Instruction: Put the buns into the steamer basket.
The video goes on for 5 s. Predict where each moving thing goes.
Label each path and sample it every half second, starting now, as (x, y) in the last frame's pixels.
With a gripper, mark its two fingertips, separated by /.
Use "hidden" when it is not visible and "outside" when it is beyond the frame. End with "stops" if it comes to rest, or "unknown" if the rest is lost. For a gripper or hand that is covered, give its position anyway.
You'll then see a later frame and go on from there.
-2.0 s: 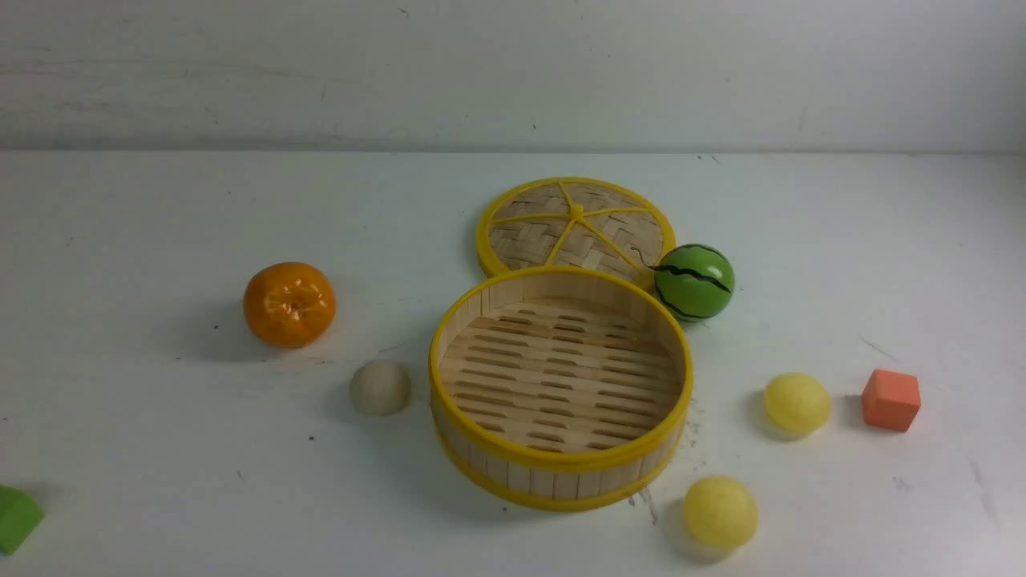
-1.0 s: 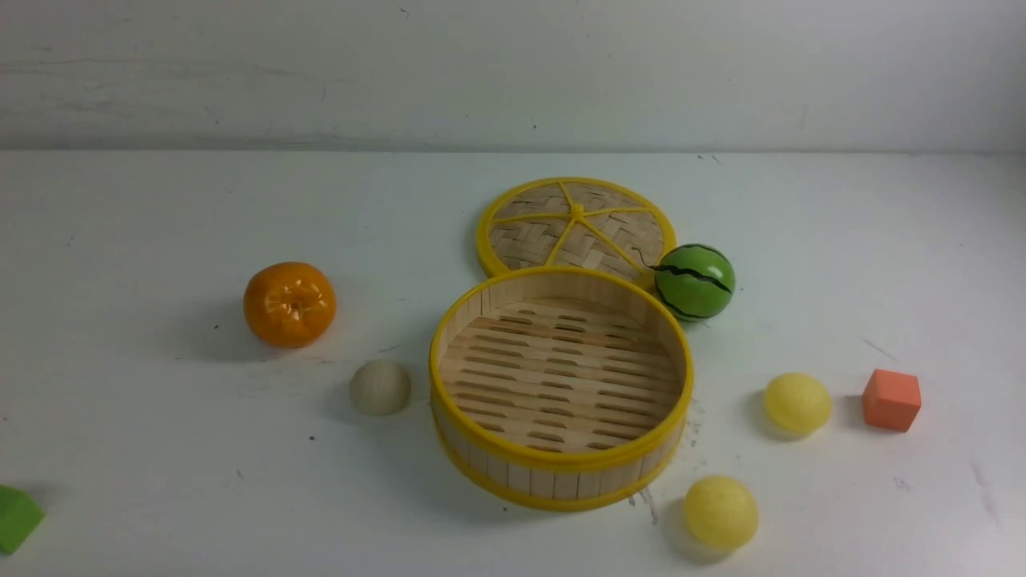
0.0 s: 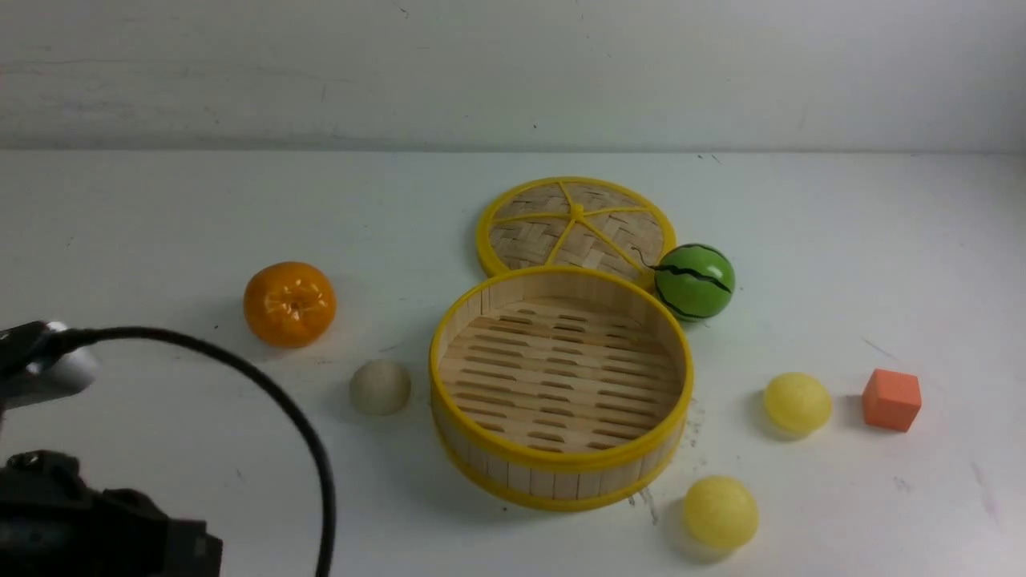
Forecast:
white bun: (380, 386) (380, 386) (380, 386) (381, 385) (382, 373) (422, 339) (484, 339) (490, 353) stops
robot's left gripper: (201, 561)/(201, 561) (365, 421)/(365, 421) (367, 359)/(373, 360) (373, 367)/(402, 372) (388, 369)/(388, 369) (439, 282)/(439, 282) (496, 337)/(499, 338) (474, 270)/(511, 279) (360, 212)/(360, 212) (186, 501)/(187, 501) (131, 528)/(131, 528)

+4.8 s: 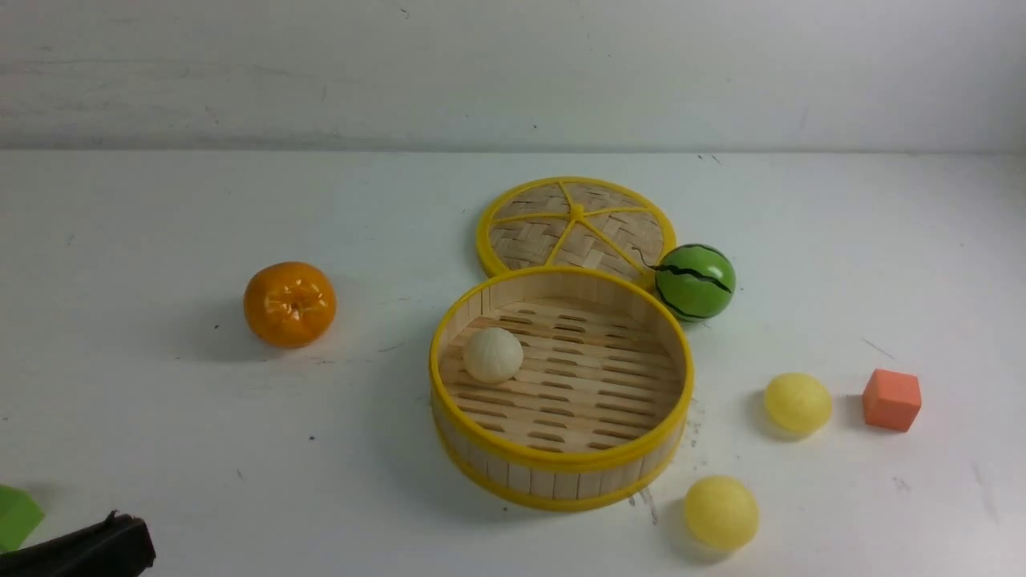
yellow bun: (720, 513) (720, 513) (720, 513) (720, 513) (720, 513) (673, 462) (626, 411) (584, 376) (568, 391) stops
robot's left gripper: (137, 543)/(137, 543) (131, 527)/(132, 527) (132, 528)/(132, 528) (132, 527)/(132, 527) stops
robot's right gripper: outside outside (1015, 410)/outside (760, 476)/(792, 470) (702, 482)/(734, 476) (702, 495)/(732, 489) (717, 448)/(720, 448) (572, 364)/(577, 363) (551, 362)/(605, 353) (787, 273)/(828, 264) (797, 358)/(839, 358)

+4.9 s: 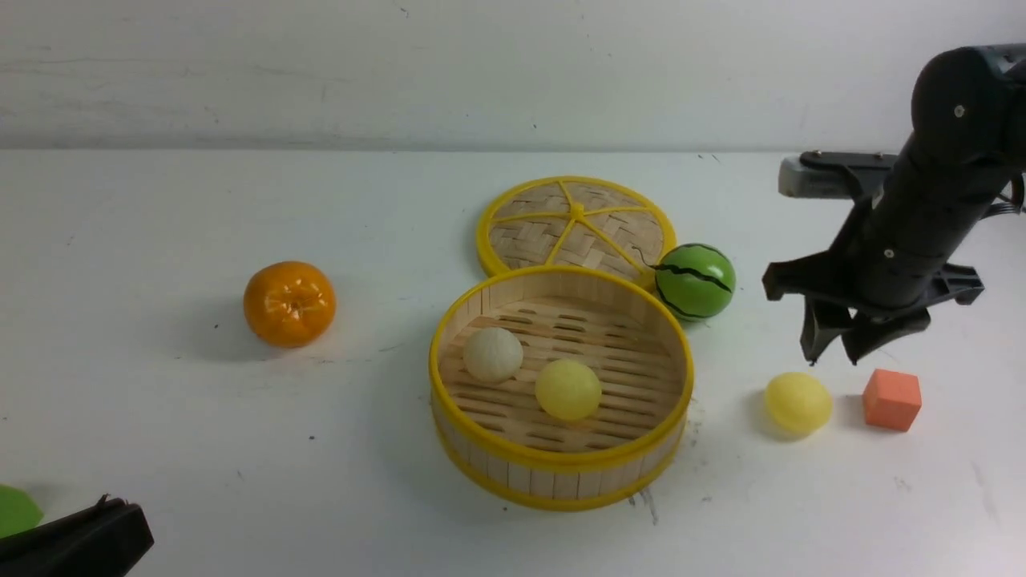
yellow bun: (795, 404) (799, 403) (799, 391) (770, 370) (665, 341) (586, 320) stops
robot's right gripper: (804, 349)/(843, 348) (771, 381)/(812, 380) (778, 390)/(805, 389) (789, 327)/(792, 327) (598, 288)/(601, 287) (571, 312)/(609, 301) (715, 190)/(746, 179) outside outside outside outside

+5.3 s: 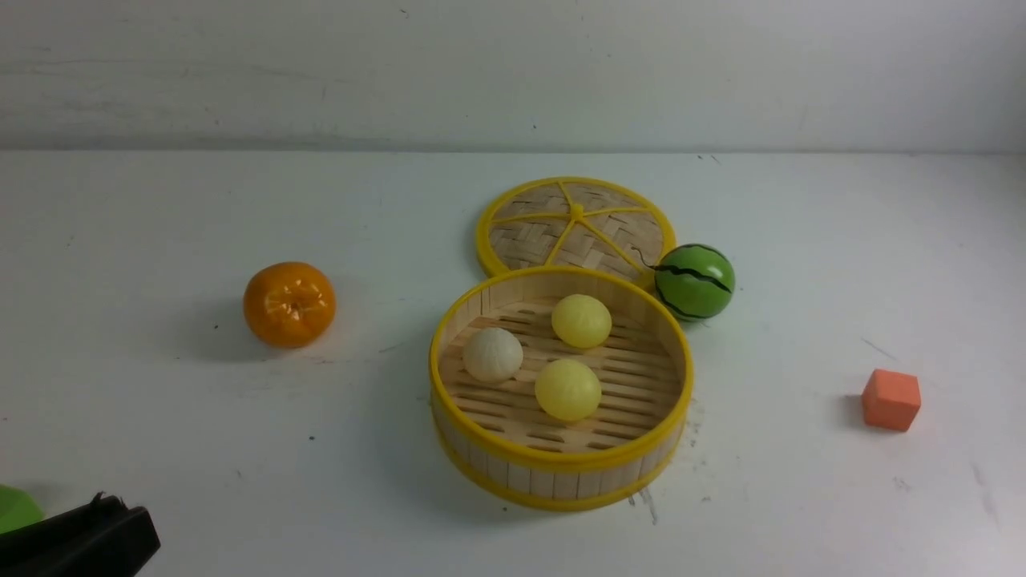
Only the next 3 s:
robot's left gripper: (120, 519)/(143, 529) (119, 518)/(144, 530) (118, 518)/(145, 530) (117, 517)/(146, 531) (19, 556)/(45, 557) outside outside

